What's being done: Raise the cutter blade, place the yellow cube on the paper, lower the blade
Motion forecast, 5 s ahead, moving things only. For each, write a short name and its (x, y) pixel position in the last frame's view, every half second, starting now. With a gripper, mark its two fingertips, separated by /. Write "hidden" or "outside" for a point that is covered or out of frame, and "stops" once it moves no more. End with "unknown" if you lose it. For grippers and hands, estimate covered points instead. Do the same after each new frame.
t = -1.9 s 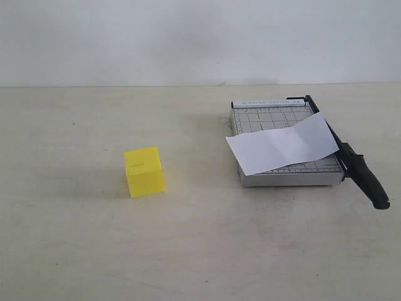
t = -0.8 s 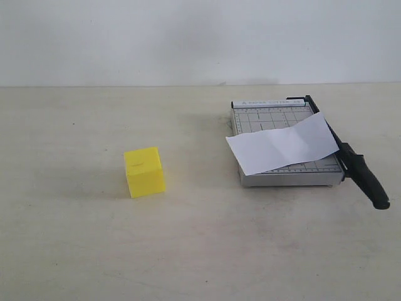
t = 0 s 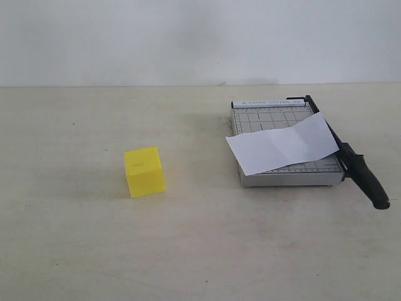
right gripper: outside outside outside outside outside outside outside outside (368, 150)/(377, 127) (348, 168)/(360, 145) (344, 170)/(356, 143)

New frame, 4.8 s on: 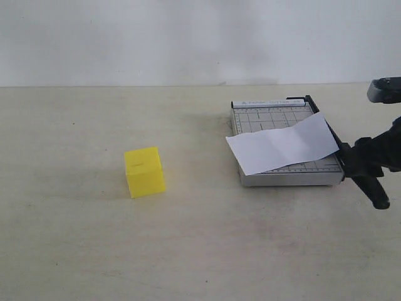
black cutter blade with handle: (351, 157) (351, 157) (351, 157) (351, 157) (353, 151) (356, 130) stops
right gripper: (345, 171)/(356, 144) (344, 169)/(355, 142) (342, 181)/(351, 154) (340, 170)/(348, 158) (343, 155)/(350, 148) (349, 119)/(355, 110) (344, 108)/(351, 89) (343, 60)/(351, 38) (347, 9)/(353, 0) outside outside

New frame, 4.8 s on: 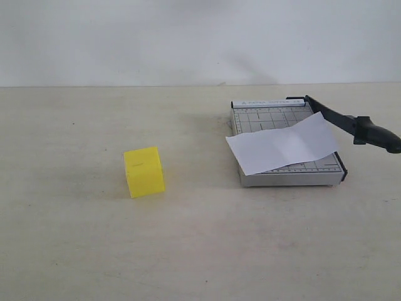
white paper strip: (284, 145) (284, 145) (284, 145) (284, 145) (284, 145) (284, 145) (284, 144) (284, 143) (283, 142) (277, 139) (277, 139)
left gripper: outside (98, 153)/(100, 156) (187, 111)/(190, 114) (226, 116)/(231, 118) (258, 123)/(263, 126) (259, 140)/(263, 143) (259, 142)/(263, 145) (258, 145)/(262, 148) (257, 146)/(260, 149) (251, 142)/(254, 145) (251, 140)/(254, 143)

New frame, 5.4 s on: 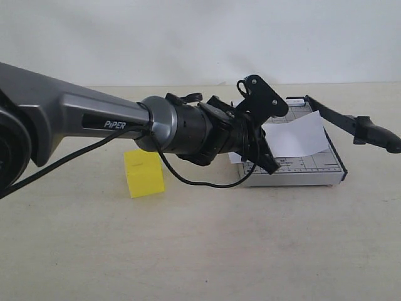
white paper strip: (277, 139) (279, 137) (283, 140) (268, 141) (274, 148) (284, 154) (288, 156) (295, 154) (298, 147) (299, 141) (297, 141)
left gripper: (251, 140)/(254, 144) (255, 142)/(259, 145) (259, 145)/(263, 148) (245, 147)/(249, 150) (249, 153)/(253, 156) (257, 158)/(261, 161) (261, 160)/(265, 163) (268, 158)/(272, 161) (273, 151)/(276, 154) (274, 144)/(278, 147) (274, 139)/(278, 142)

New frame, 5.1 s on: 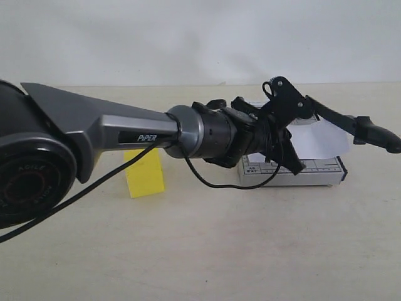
left gripper: (274, 138)/(278, 141) (241, 97)/(245, 100) (166, 123)/(179, 126) (119, 138)/(144, 140) (108, 148)/(139, 147) (115, 157)/(152, 149) (114, 153)/(155, 146) (113, 149)/(157, 143) (119, 157)/(164, 151) (126, 164)/(171, 159) (129, 156)/(175, 150)

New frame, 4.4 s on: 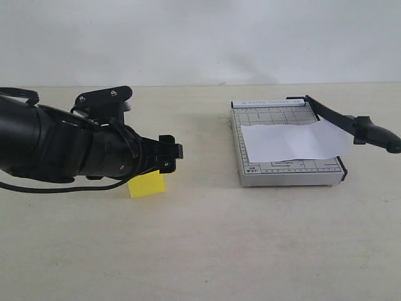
yellow cube: (144, 172) (144, 172) (144, 172) (144, 172) (145, 172) (145, 171) (153, 163) (179, 131) (228, 114) (268, 131) (286, 120)
left gripper: (125, 166)/(170, 161) (128, 157)/(175, 152) (126, 158)/(171, 154) (124, 165)/(169, 162) (127, 167)/(173, 164) (131, 168)/(177, 164) (134, 157)/(174, 157) (159, 123)/(199, 127) (209, 106)/(248, 112) (251, 122)/(287, 131) (269, 113)/(305, 120)

